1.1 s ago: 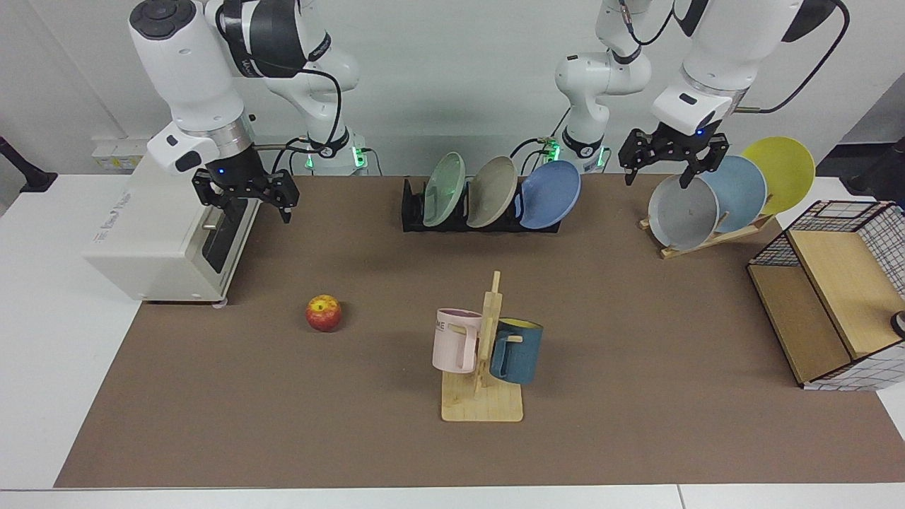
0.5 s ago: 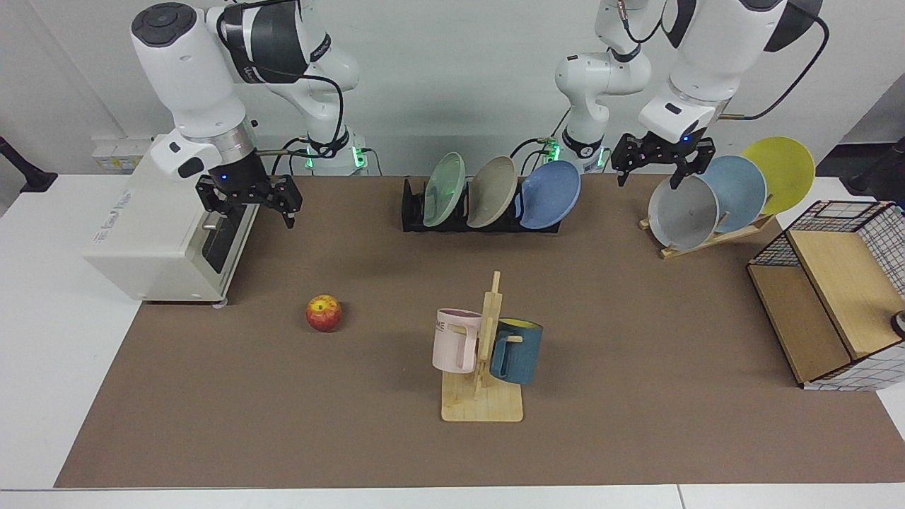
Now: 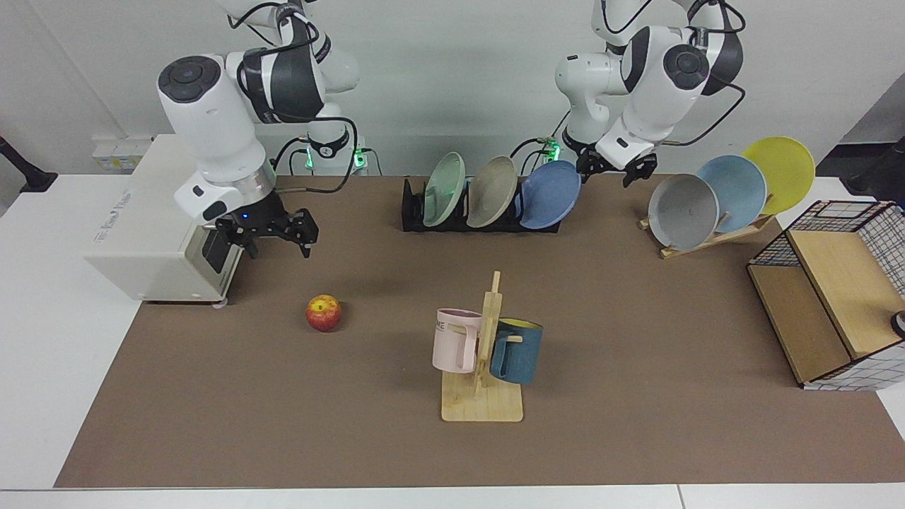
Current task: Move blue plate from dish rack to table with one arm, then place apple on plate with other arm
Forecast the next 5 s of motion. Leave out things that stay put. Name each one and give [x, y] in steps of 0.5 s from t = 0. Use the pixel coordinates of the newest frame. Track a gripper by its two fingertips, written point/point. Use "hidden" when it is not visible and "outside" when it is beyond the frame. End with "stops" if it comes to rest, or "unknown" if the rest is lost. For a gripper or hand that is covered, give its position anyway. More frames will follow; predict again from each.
blue plate: [547, 195] [547, 195] [548, 194] [560, 211] [524, 262] [500, 278] [491, 283] stops
red apple: [324, 312] [324, 312] [324, 312] [324, 312] [319, 309] [323, 280] [355, 255] [409, 256] [461, 259] [491, 269] [495, 273]
left gripper: [253, 257]/[307, 257] [275, 295]/[325, 295] [293, 317]/[337, 318] [304, 322]/[341, 324] [303, 316]/[338, 319] [304, 285]/[343, 288] [337, 261]/[375, 264] [392, 261]/[427, 266] [445, 264]/[478, 269] [475, 273]/[508, 279] [474, 274]/[515, 283]
right gripper: [584, 184]/[626, 187] [562, 194]/[589, 196] [571, 188]/[579, 191] [589, 199]/[596, 202] [555, 255]/[561, 259] [532, 265]/[548, 272] [549, 243]/[588, 253] [595, 205]/[647, 212] [612, 189]/[666, 193] [628, 185]/[685, 188] [656, 188]/[710, 188]

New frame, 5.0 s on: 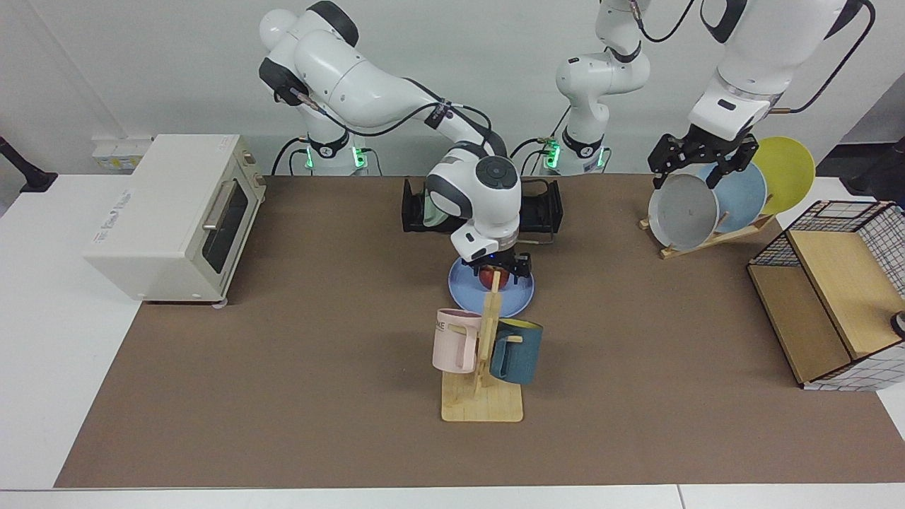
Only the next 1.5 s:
left gripper: [474, 274]/[515, 283] [453, 271]/[501, 277] [351, 278]/[405, 277] [244, 241]/[301, 239]

